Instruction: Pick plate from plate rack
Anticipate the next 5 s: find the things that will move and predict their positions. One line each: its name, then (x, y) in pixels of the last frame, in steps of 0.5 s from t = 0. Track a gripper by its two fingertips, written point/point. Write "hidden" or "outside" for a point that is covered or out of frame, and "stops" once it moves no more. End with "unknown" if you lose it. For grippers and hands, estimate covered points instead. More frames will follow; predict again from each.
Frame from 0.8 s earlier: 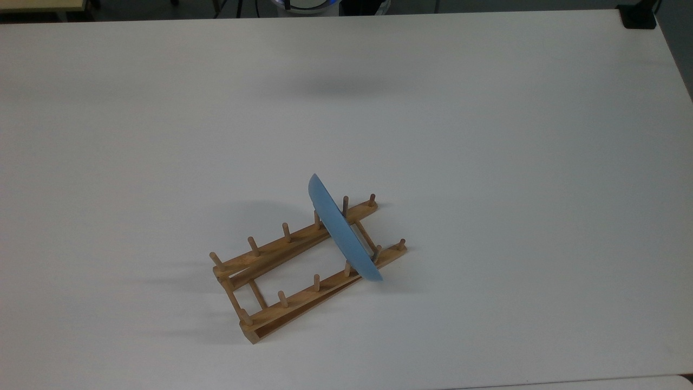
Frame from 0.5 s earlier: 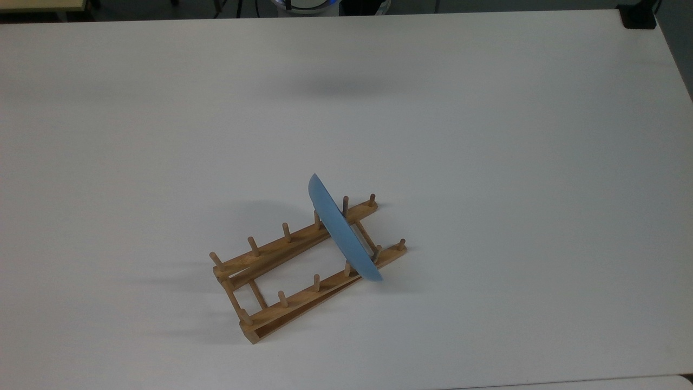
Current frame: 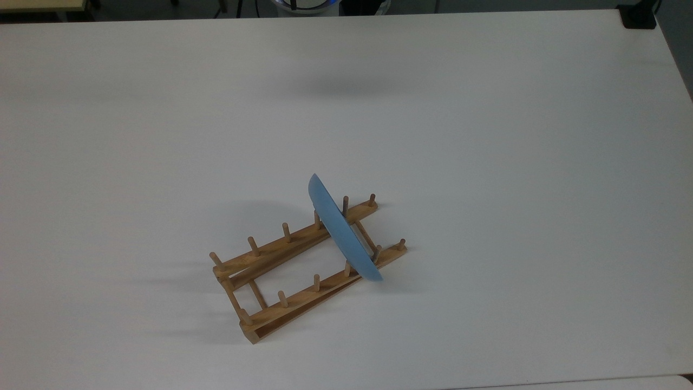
blue plate: (343, 229) (343, 229) (343, 229) (343, 229) (343, 229) (343, 229) (346, 232) (344, 220) (323, 191) (277, 118) (246, 91)
gripper: (229, 10)/(292, 8) (229, 12)/(292, 8) (224, 22)/(284, 7) (222, 77)/(286, 66) (279, 143)/(343, 139) (293, 193)/(343, 193) (311, 198)/(322, 198) (296, 192)/(303, 192) (274, 166)/(280, 167) (218, 92)/(223, 91) (189, 86)/(193, 85)

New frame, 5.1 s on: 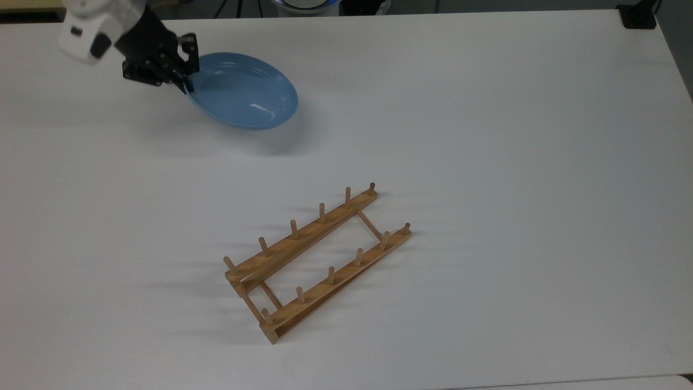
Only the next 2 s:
blue plate: (241, 91) (241, 116) (240, 128) stops
gripper: (190, 93)/(194, 91) (194, 128)/(197, 126) (181, 130)/(197, 125) (137, 51)/(191, 39) outside

